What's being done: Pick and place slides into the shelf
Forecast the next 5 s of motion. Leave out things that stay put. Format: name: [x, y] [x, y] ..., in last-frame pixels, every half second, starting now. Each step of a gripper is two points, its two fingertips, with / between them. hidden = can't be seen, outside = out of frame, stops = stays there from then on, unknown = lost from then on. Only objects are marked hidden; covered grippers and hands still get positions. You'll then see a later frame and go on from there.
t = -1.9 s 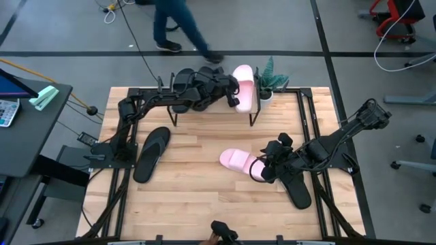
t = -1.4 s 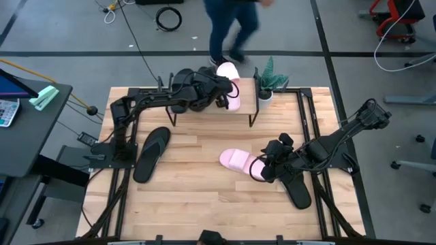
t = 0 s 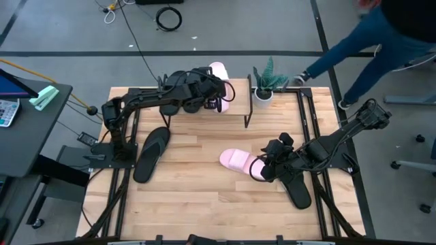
pink slide: [219, 87] [219, 88] [219, 88] [219, 88] [219, 88] [219, 87] [223, 92] [222, 95] [217, 96] stops
robot's left gripper: [213, 78]/[214, 86] [219, 78]/[220, 86] [219, 77]/[220, 85] [218, 76]/[219, 84] [216, 76]/[217, 83] [218, 75]/[219, 79] [223, 78]/[223, 79] [215, 84]/[216, 86] [214, 82]/[215, 89] [214, 90]/[216, 98] [187, 104]/[190, 110]
robot's right gripper: [258, 156]/[261, 150] [258, 156]/[261, 150] [258, 156]/[261, 150] [258, 157]/[261, 150] [258, 157]/[261, 150] [258, 157]/[261, 150] [258, 157]/[261, 150] [258, 157]/[261, 150] [258, 157]/[261, 150] [251, 170]/[253, 163] [249, 162]/[248, 155]

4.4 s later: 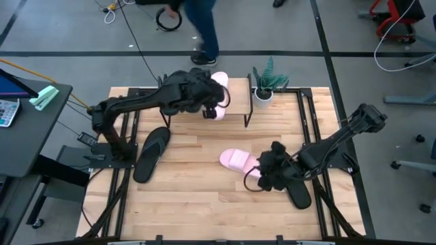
pink slide: [247, 165] [247, 165] [247, 165] [245, 165] [233, 153] [234, 106] [238, 89] stops
robot's left gripper: [216, 86]/[218, 95] [191, 101]/[194, 108] [185, 106]/[188, 113] [152, 102]/[155, 108] [159, 118]/[162, 123] [163, 121]/[166, 126] stops
robot's right gripper: [254, 167]/[257, 160] [249, 165]/[249, 158] [246, 156]/[246, 150] [244, 154]/[244, 153] [234, 147]/[234, 146] [242, 98]/[242, 98] [251, 81]/[251, 81] [248, 82]/[249, 82] [246, 81]/[246, 81] [252, 84]/[252, 84] [250, 84]/[254, 83]

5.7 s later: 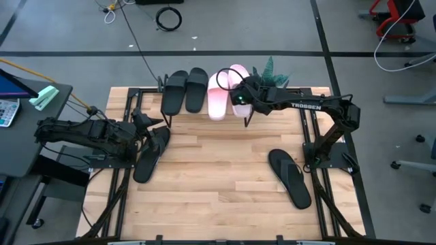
robot's left gripper: [164, 121]/[167, 126] [164, 122]/[167, 128] [165, 124]/[168, 130] [166, 123]/[169, 128] [166, 123]/[169, 128] [167, 123]/[169, 128] [167, 124]/[169, 128] [167, 124]/[169, 128] [167, 124]/[169, 128] [166, 126]/[168, 130] [159, 154]/[159, 158]
robot's right gripper: [246, 87]/[250, 86] [242, 94]/[246, 92] [243, 95]/[247, 93] [235, 102]/[236, 102] [231, 102]/[231, 102] [231, 98]/[231, 98] [235, 95]/[235, 95] [233, 95]/[233, 95] [226, 106]/[226, 106] [238, 120]/[238, 120] [237, 138]/[237, 138]

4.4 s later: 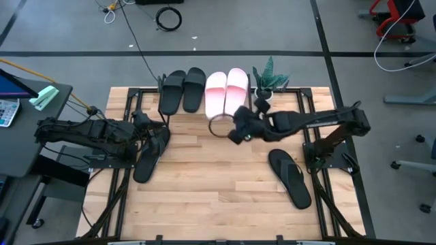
robot's left gripper: [166, 124]/[169, 128] [162, 153]/[162, 157] [157, 150]/[158, 154] [160, 146]/[160, 149] [152, 142]/[154, 147] [151, 143]/[155, 149] [160, 147]/[164, 153] [158, 150]/[163, 156] stops
robot's right gripper: [236, 113]/[236, 113] [237, 138]/[237, 138] [237, 138]/[238, 138] [238, 138]/[238, 138] [239, 138]/[239, 138] [239, 138]/[240, 138] [239, 138]/[240, 138] [239, 138]/[240, 138] [239, 139]/[240, 139] stops

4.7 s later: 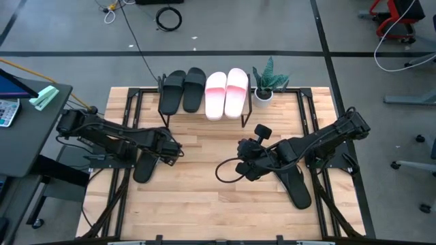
black flip-flop: [152, 154] [154, 154] [168, 152] [180, 140] [183, 139] [183, 139] [183, 139] [184, 139] [188, 136] stops
robot's left gripper: [159, 151]/[165, 155] [162, 152]/[167, 156] [176, 154]/[177, 154] [190, 137]/[190, 137] [186, 131]/[190, 133] [179, 147]/[181, 149] [174, 158]/[174, 158] [177, 161]/[177, 161] [188, 151]/[188, 151] [186, 140]/[186, 140] [186, 154]/[186, 154]

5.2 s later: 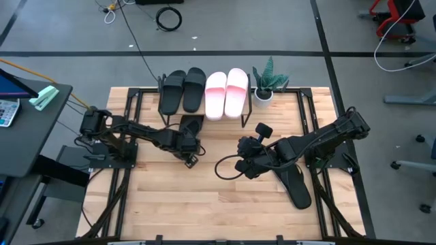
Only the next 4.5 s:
black flip-flop: [189, 133] [191, 122] [191, 116] stops
black flip-flop: [290, 178] [290, 178] [290, 178] [290, 178] [290, 178] [290, 178] [290, 178] [285, 175] [259, 164] [232, 157]
robot's left gripper: [186, 153]/[186, 153] [191, 142]/[191, 142] [191, 133]/[191, 133] [195, 136]/[196, 137] [201, 144]/[201, 145] [201, 143]/[201, 144] [201, 143]/[201, 144] [201, 143]/[201, 144] [203, 142]/[203, 143] [204, 142]/[204, 143]
robot's right gripper: [240, 140]/[240, 140] [240, 140]/[241, 140] [240, 140]/[241, 140] [244, 148]/[244, 148] [268, 181]/[269, 180] [288, 189]/[290, 188] [286, 182]/[292, 178] [285, 182]/[288, 180] [258, 167]/[259, 167] [228, 155]/[228, 155]

